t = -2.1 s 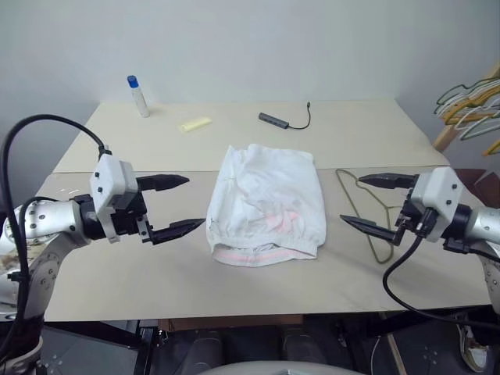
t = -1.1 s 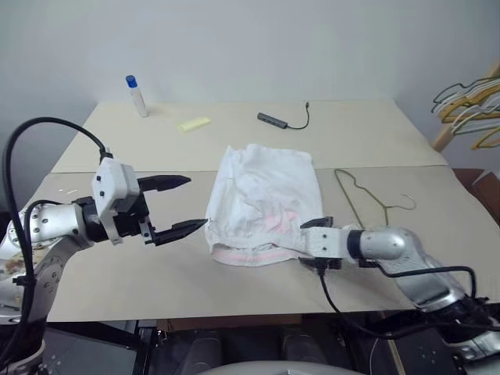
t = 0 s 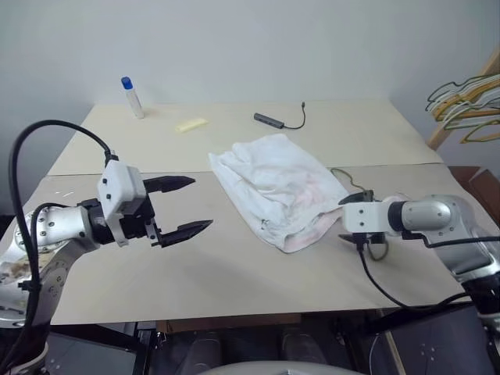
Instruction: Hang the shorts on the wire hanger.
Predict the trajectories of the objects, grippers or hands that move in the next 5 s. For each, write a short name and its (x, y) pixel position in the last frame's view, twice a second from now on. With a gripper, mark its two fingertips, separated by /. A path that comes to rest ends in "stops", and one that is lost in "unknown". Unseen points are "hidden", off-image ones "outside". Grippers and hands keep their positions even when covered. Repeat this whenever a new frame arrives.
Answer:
white shorts: (280, 191) (277, 190) (279, 191) (286, 198) (289, 205) (289, 205) (277, 204) (252, 202) (252, 216) (254, 171) (248, 43)
green wire hanger: (369, 211) (366, 209) (365, 208) (362, 206) (361, 203) (358, 202) (350, 199) (338, 195) (346, 198) (350, 200) (353, 197)
left gripper: (196, 180)/(213, 221) (198, 177)/(214, 216) (196, 181)/(213, 220) (197, 190)/(209, 228) (203, 199)/(203, 230) (213, 193)/(212, 210) (198, 212)/(198, 216) (156, 241)/(157, 245) (155, 264)/(155, 269) (158, 271)/(158, 276) outside
right gripper: (338, 203)/(338, 236) (270, 213)/(262, 240) (275, 229)/(274, 233) (322, 240)/(324, 244) (332, 247)/(333, 250) (330, 246)/(331, 249) (322, 232)/(325, 237) (308, 196)/(314, 205) (313, 220)/(317, 225) (316, 230)/(320, 235) outside

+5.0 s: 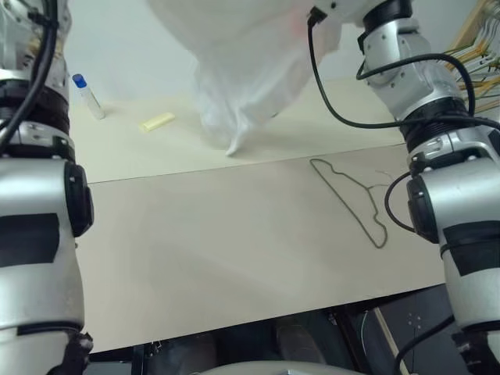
white shorts: (248, 43) (240, 101) (227, 193) (224, 237) (233, 248) (237, 250) (238, 250) (233, 251) (220, 255) (214, 255) (211, 255)
green wire hanger: (353, 197) (347, 193) (343, 194) (354, 200) (355, 203) (362, 203) (370, 202) (355, 190) (309, 162) (301, 151) (295, 139)
left gripper: outside outside (154, 260)/(155, 264) (163, 343)/(163, 348) (155, 314)/(147, 337) (170, 253)/(164, 286) (204, 197)/(209, 225) (222, 162)/(232, 188) (227, 135)/(238, 163) (240, 165)/(245, 182) (247, 187)/(248, 191)
right gripper: outside (317, 99)/(316, 106) (292, 195)/(295, 200) (297, 236)/(300, 240) (322, 254)/(325, 272) (348, 247)/(350, 268) (371, 235)/(372, 245) (373, 211)/(374, 217) (355, 166)/(355, 170) (348, 155)/(348, 160) (345, 145)/(345, 150)

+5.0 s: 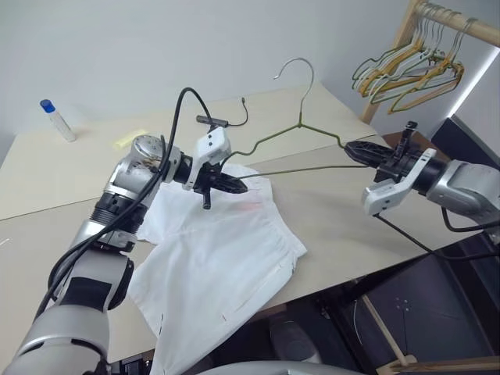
white shorts: (211, 255) (211, 256) (215, 256) (222, 254) (226, 253) (229, 252) (231, 251) (234, 251) (238, 249) (243, 245) (236, 243)
green wire hanger: (295, 139) (284, 145) (277, 152) (280, 154) (296, 166) (355, 197) (350, 210) (342, 211) (328, 201) (326, 179) (289, 154)
left gripper: (247, 187)/(248, 191) (233, 185)/(234, 188) (225, 184)/(226, 187) (229, 185)/(230, 188) (227, 177)/(229, 190) (202, 145)/(213, 179) (211, 177)/(215, 216) (212, 182)/(215, 222) (213, 180)/(216, 220) (212, 163)/(217, 204) (217, 127)/(220, 168)
right gripper: (345, 145)/(345, 150) (353, 139)/(344, 164) (352, 146)/(339, 178) (331, 174)/(326, 188) (327, 205)/(327, 209) (363, 246)/(363, 249) (355, 260)/(356, 263) (354, 259)/(354, 262) (341, 241)/(341, 245) (340, 218)/(341, 221) (326, 187)/(325, 190)

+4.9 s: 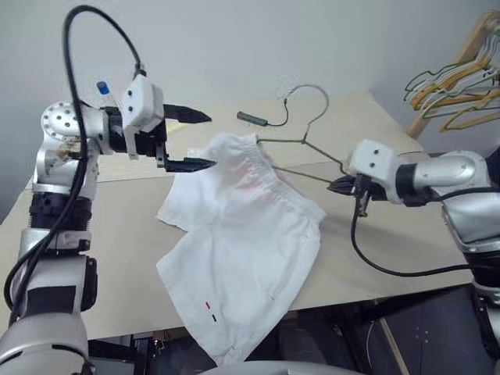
white shorts: (238, 241) (227, 249) (220, 248) (220, 248) (220, 248) (227, 247) (241, 246) (249, 242) (248, 241) (249, 240) (252, 239)
green wire hanger: (292, 152) (275, 162) (270, 158) (264, 142) (268, 138) (263, 145) (248, 169) (244, 188) (249, 187) (252, 183) (252, 181)
left gripper: (212, 120)/(217, 163) (233, 156)/(234, 188) (230, 177)/(232, 181) (220, 173)/(222, 177) (223, 172)/(224, 175) (217, 176)/(219, 179) (204, 190)/(205, 193) (200, 200)/(200, 204) (205, 197)/(207, 200) (209, 195)/(210, 198) (209, 194)/(210, 197)
right gripper: (327, 186)/(327, 189) (319, 190)/(318, 194) (316, 190)/(316, 194) (398, 184)/(372, 206) (302, 204)/(284, 216) (284, 215)/(283, 218) (305, 202)/(306, 205) (314, 194)/(315, 197) (317, 183)/(304, 200) (316, 182)/(304, 201) (310, 190)/(307, 197)

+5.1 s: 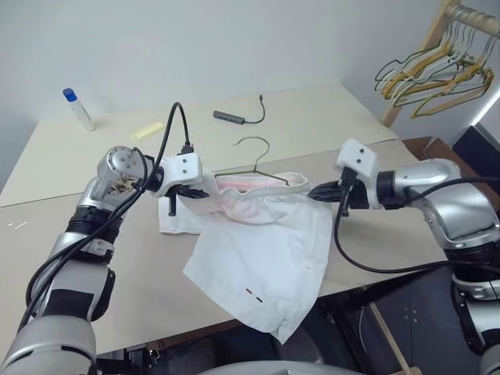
white shorts: (253, 238) (254, 238) (255, 238) (262, 234) (271, 230) (273, 230) (272, 231) (272, 232) (278, 233) (318, 227) (369, 220)
green wire hanger: (252, 181) (253, 181) (253, 180) (256, 175) (260, 169) (258, 169) (259, 172) (262, 175) (290, 173) (371, 165) hidden
left gripper: (209, 194)/(210, 197) (209, 194)/(211, 197) (209, 194)/(211, 197) (214, 193)/(215, 196) (219, 191)/(220, 195) (215, 192)/(216, 196) (216, 194)/(216, 197) (217, 195)/(219, 198) (216, 150)/(222, 172) (231, 79)/(247, 110) (242, 50)/(263, 79)
right gripper: (309, 192)/(307, 196) (314, 191)/(309, 198) (320, 191)/(308, 204) (310, 198)/(307, 202) (305, 204)/(303, 207) (312, 192)/(305, 203) (302, 171)/(293, 202) (296, 197)/(295, 200) (316, 210)/(316, 213) (369, 213)/(371, 217) outside

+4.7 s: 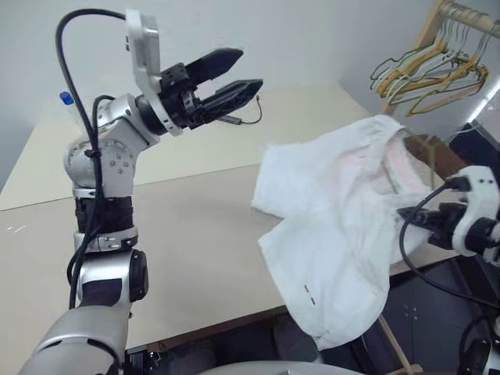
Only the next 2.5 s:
white shorts: (342, 223) (387, 218) (433, 213) (453, 217) (453, 227) (443, 243)
left gripper: (244, 52)/(263, 80) (241, 49)/(262, 77) (239, 46)/(261, 74) (241, 45)/(263, 74) (236, 48)/(259, 77) (208, 128)/(228, 160)
right gripper: (397, 210)/(399, 215) outside outside outside outside (355, 114)/(328, 142)

